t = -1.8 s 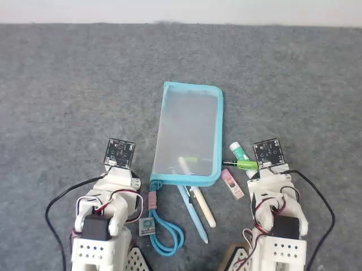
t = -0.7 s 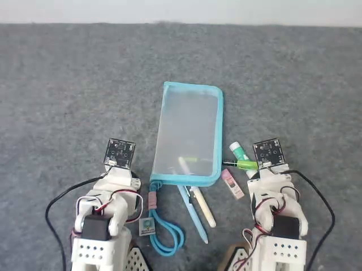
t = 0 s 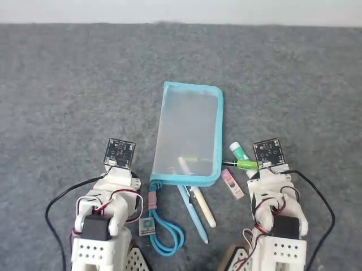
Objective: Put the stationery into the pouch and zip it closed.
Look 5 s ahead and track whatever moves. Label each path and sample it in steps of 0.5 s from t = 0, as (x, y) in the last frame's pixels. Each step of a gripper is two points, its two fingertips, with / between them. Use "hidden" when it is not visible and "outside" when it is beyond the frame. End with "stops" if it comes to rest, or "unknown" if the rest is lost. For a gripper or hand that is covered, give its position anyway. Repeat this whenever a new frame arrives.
blue-trimmed mesh zipper pouch: (189, 134) (189, 134) (189, 134) (189, 134) (189, 134) (189, 134) (189, 134) (189, 134) (189, 134) (193, 114) (194, 105)
left gripper: (123, 169)/(127, 169) (123, 169)/(127, 169) (123, 169)/(127, 169) (123, 169)/(127, 169) (123, 169)/(127, 169) (123, 169)/(127, 169) (101, 171)/(105, 171) (62, 185)/(65, 183) (44, 195)/(47, 193) stops
right gripper: (260, 170)/(264, 169) (260, 170)/(264, 169) (249, 173)/(253, 171) (246, 172)/(250, 171) (238, 164)/(242, 162) (193, 165)/(197, 161) (175, 182)/(181, 175) (164, 186)/(174, 174) (160, 191)/(171, 177) (179, 165)/(192, 155) (181, 157)/(194, 147)

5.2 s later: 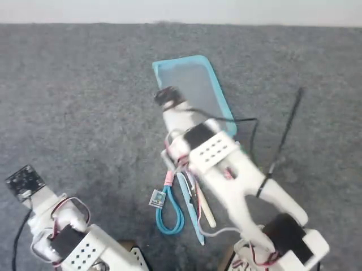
blue-trimmed mesh zipper pouch: (194, 104) (194, 104) (194, 104) (194, 103) (194, 99) (193, 97) (193, 97) (193, 97) (191, 101) (189, 106) (187, 114)
light blue pen: (191, 207) (191, 207) (192, 207) (194, 208) (195, 203) stops
cream and lilac pen: (197, 192) (197, 192) (200, 191) (205, 189) (204, 189) (204, 189) (204, 189) (205, 189) (206, 189) stops
left gripper: (44, 195)/(47, 193) (44, 195)/(47, 193) (44, 195)/(47, 193) (44, 195)/(47, 193) (44, 195)/(47, 193) (44, 195)/(47, 193) (44, 195)/(47, 193) (44, 195)/(47, 193) (50, 187)/(54, 185) (58, 176)/(63, 175) (79, 161)/(86, 162)
right gripper: (176, 158)/(189, 147) (165, 174)/(178, 163) (171, 177)/(182, 167) (176, 172)/(185, 166) (179, 159)/(188, 154) (173, 160)/(184, 152) (168, 169)/(181, 159) (172, 171)/(180, 165) (178, 166)/(184, 162) (184, 161)/(188, 158) (187, 163)/(191, 161)

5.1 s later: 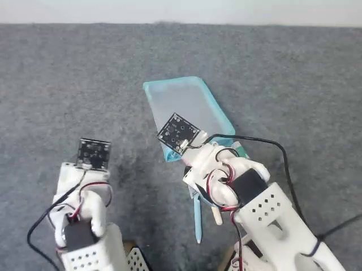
blue-trimmed mesh zipper pouch: (187, 116) (189, 113) (192, 107) (188, 107) (184, 103) (194, 104) (195, 100) (192, 101) (189, 107) (189, 111) (190, 113)
left gripper: (87, 157)/(95, 158) (115, 144)/(137, 151) (142, 139)/(169, 150) (149, 136)/(174, 147) (145, 131)/(166, 138) (138, 126)/(160, 133) (141, 133)/(168, 143) (142, 136)/(173, 148) (139, 133)/(172, 145) (142, 133)/(174, 144) (144, 132)/(176, 146)
right gripper: (187, 166)/(191, 163) (190, 161)/(194, 158) (195, 153)/(198, 150) (187, 157)/(191, 154) (189, 164)/(193, 161) (202, 158)/(206, 155) (200, 150)/(204, 147) (194, 149)/(198, 146) (189, 156)/(193, 153) (188, 160)/(192, 157) (188, 160)/(192, 157)

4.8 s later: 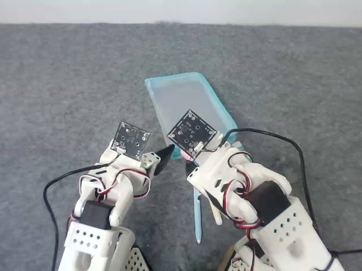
blue-trimmed mesh zipper pouch: (189, 112) (191, 114) (191, 115) (191, 114) (190, 113) (189, 112) (188, 110) (185, 106) (181, 103) (183, 104) (184, 106)
left gripper: (144, 132)/(175, 144) (146, 131)/(177, 148) (147, 131)/(178, 150) (147, 130)/(176, 148) (147, 131)/(175, 147) (152, 134)/(180, 153) (146, 130)/(176, 146) (138, 128)/(169, 139) (128, 129)/(161, 134) stops
right gripper: (188, 161)/(192, 159) (187, 158)/(191, 155) (186, 156)/(190, 153) (185, 161)/(188, 159) (185, 162)/(189, 160) (187, 143)/(191, 140) (188, 151)/(192, 148) (197, 163)/(203, 156) (208, 174)/(218, 162) (177, 168)/(187, 157) (170, 169)/(180, 159)

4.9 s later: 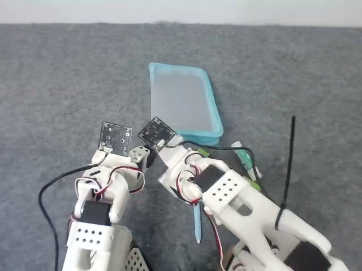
blue-trimmed mesh zipper pouch: (183, 105) (186, 108) (189, 110) (189, 111) (189, 111) (190, 110) (199, 111) (206, 113) (197, 114) (208, 124) (213, 131)
left gripper: (128, 129)/(161, 134) (128, 129)/(161, 135) (127, 129)/(161, 136) (129, 129)/(165, 138) (132, 130)/(170, 140) (131, 130)/(169, 139) (131, 130)/(169, 140) (132, 130)/(169, 141) (137, 131)/(173, 143) (137, 131)/(171, 143) (125, 128)/(164, 135)
right gripper: (169, 171)/(179, 160) (175, 161)/(183, 154) (181, 152)/(186, 148) (183, 153)/(187, 150) (183, 158)/(187, 155) (193, 159)/(197, 157) (206, 155)/(210, 153) (202, 156)/(206, 153) (183, 157)/(187, 154) (183, 175)/(186, 171) (204, 176)/(208, 173)

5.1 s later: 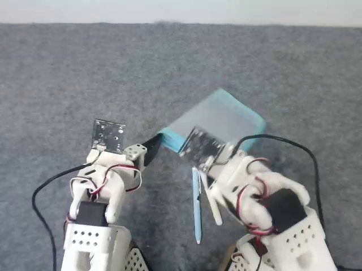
blue-trimmed mesh zipper pouch: (214, 132) (213, 123) (212, 123) (233, 163) (231, 161) (231, 163) (223, 158) (197, 132) (171, 115) (165, 113) (165, 113)
left gripper: (122, 128)/(163, 133) (112, 126)/(154, 128) (137, 132)/(170, 145) (136, 132)/(166, 147) (142, 132)/(171, 150) (148, 132)/(174, 154) (155, 134)/(173, 152) (149, 134)/(156, 141) (127, 128)/(133, 132) (120, 127)/(127, 132) (120, 127)/(127, 132)
right gripper: (209, 176)/(213, 172) (193, 154)/(197, 151) (189, 157)/(193, 154) (186, 177)/(189, 173) (182, 181)/(185, 177) (186, 198)/(189, 193) (195, 221)/(198, 211) (192, 205)/(198, 191) (171, 182)/(181, 168) (146, 183)/(158, 170) (144, 177)/(157, 165)

